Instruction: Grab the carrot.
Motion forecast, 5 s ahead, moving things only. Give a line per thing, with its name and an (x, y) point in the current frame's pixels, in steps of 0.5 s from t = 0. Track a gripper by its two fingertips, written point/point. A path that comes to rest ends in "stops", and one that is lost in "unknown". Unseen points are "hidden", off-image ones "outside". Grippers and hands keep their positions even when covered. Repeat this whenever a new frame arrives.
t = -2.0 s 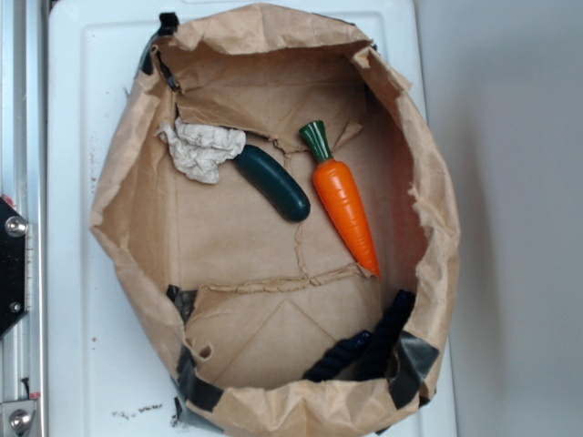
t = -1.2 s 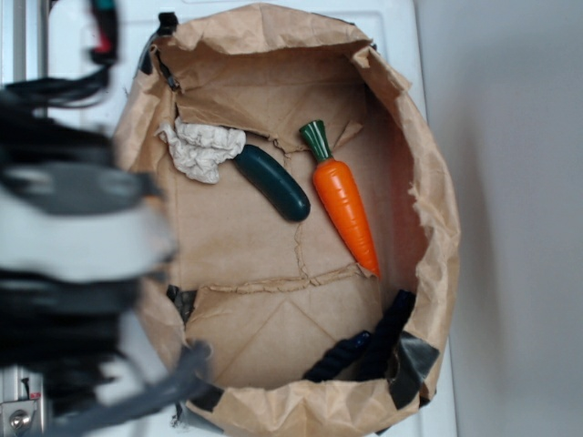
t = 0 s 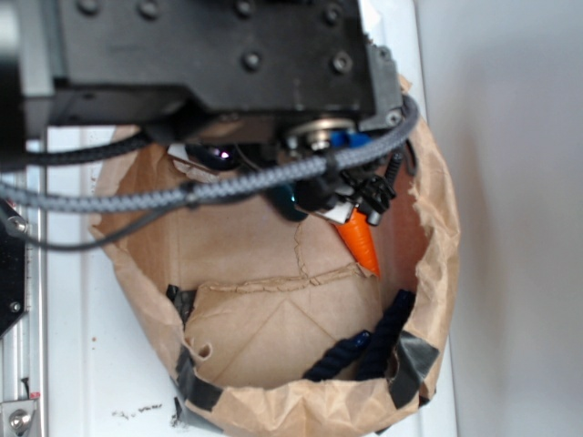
orange toy carrot: (342, 200) (342, 200) (342, 200) (342, 200) (342, 200) (331, 210) (325, 216) (321, 216) (319, 214) (327, 228) (331, 243)
dark green toy cucumber: (272, 182) (272, 182) (272, 182) (272, 182) (272, 182) (263, 188) (258, 191) (258, 191) hidden hidden (252, 197)
black robot gripper: (214, 169)/(321, 211) (216, 171)/(321, 213) (260, 153)/(351, 189) (275, 152)/(361, 189) (284, 155)/(366, 191) (286, 169)/(366, 205) (291, 178)/(373, 216) (294, 186)/(368, 215) (305, 208)/(360, 223) (291, 192)/(366, 220) (269, 171)/(353, 206)

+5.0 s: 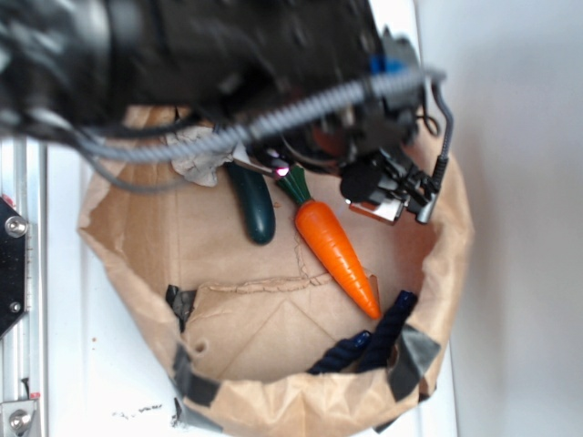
orange toy carrot: (331, 243) (331, 243) (331, 243) (331, 243) (331, 243) (331, 243) (331, 243) (328, 251) hidden hidden (293, 249)
dark green toy cucumber: (252, 197) (252, 197) (252, 197) (252, 197) hidden hidden hidden (252, 197) (257, 192) (266, 185) hidden
black robot gripper: (269, 171)/(353, 206) (251, 170)/(336, 197) (269, 178)/(351, 175) (268, 189)/(348, 183) (271, 242)/(353, 231) (267, 251)/(347, 240) (281, 256)/(360, 246) (296, 269)/(373, 253) (305, 276)/(362, 261) (300, 270)/(339, 262) (271, 252)/(314, 254)

